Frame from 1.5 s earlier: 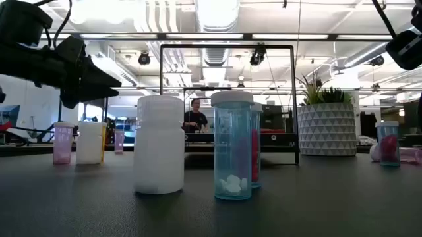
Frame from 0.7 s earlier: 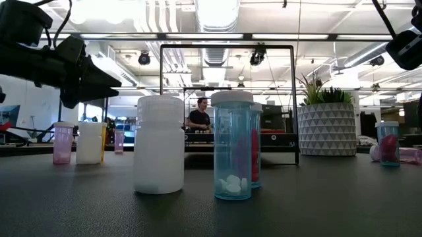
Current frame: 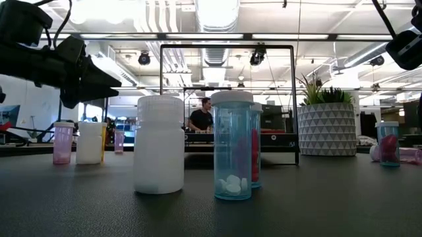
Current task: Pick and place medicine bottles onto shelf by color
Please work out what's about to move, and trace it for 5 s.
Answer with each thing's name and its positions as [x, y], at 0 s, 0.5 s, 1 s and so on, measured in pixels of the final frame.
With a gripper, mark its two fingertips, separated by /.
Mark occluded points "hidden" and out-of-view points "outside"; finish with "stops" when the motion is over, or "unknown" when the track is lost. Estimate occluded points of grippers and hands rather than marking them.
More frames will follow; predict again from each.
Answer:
right gripper: outside outside outside outside outside outside outside [334, 4]/[338, 5] [335, 48]/[343, 52] [357, 84]/[367, 86] [373, 98]/[385, 99]

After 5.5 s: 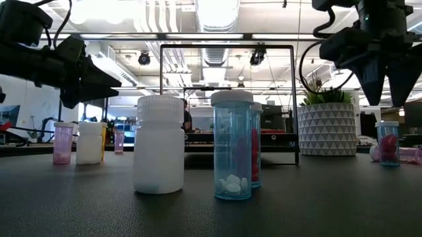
blue bottle with red pills: [388, 144] [388, 144] [388, 144] [388, 144] [389, 136] [352, 107] [308, 97] hidden hidden hidden hidden
right gripper: [374, 105]/[398, 107] [370, 132]/[404, 126] [372, 139]/[405, 133] [376, 141]/[404, 137] [376, 137]/[402, 133] [342, 107]/[358, 107] [290, 98]/[305, 100] [246, 107]/[260, 108] [238, 117]/[253, 117] [236, 121]/[251, 121] [236, 123]/[251, 123]

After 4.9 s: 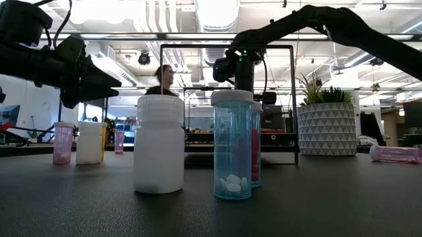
right gripper: [236, 123]/[251, 123] [234, 123]/[253, 123] [235, 118]/[258, 118] [244, 92]/[266, 93] [269, 70]/[291, 72] [328, 60]/[352, 63] outside outside outside outside [230, 92]/[290, 97]

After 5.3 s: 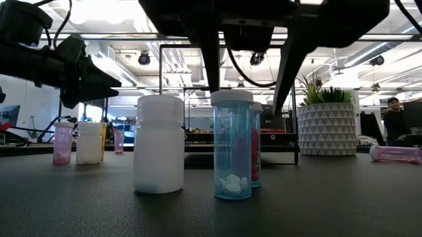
blue bottle with red pills: [247, 145] [247, 145] [258, 116] [270, 87] [281, 58] [296, 54] [312, 50] [324, 47] hidden hidden hidden
right gripper: [217, 112]/[275, 116] [211, 122]/[271, 128] [226, 101]/[277, 104] [240, 80]/[284, 79] [255, 59]/[290, 55] [275, 54]/[304, 51] [294, 48]/[318, 46] [301, 50]/[319, 49] [254, 83]/[269, 82] [223, 107]/[238, 107] [222, 114]/[237, 114]

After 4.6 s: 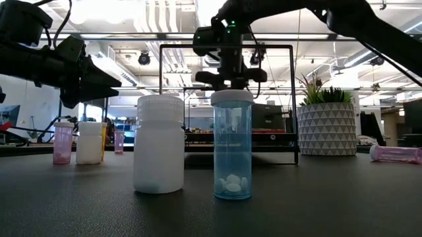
right gripper: [222, 109]/[237, 109] [222, 115]/[237, 115] [222, 118]/[237, 118] [222, 122]/[237, 122] [223, 123]/[237, 123] [222, 123]/[239, 123] [220, 123]/[241, 123] [220, 118]/[240, 119] [220, 110]/[239, 111] [230, 81]/[246, 83] [259, 56]/[277, 57]

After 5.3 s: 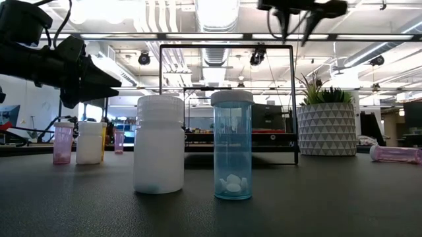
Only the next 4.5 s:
orange pill bottle: hidden hidden hidden hidden hidden hidden hidden [404, 82] [339, 97] [279, 111]
right gripper: [284, 45]/[302, 47] outside outside outside outside outside outside [394, 65]/[410, 69] [329, 83]/[349, 85] [268, 99]/[291, 100]

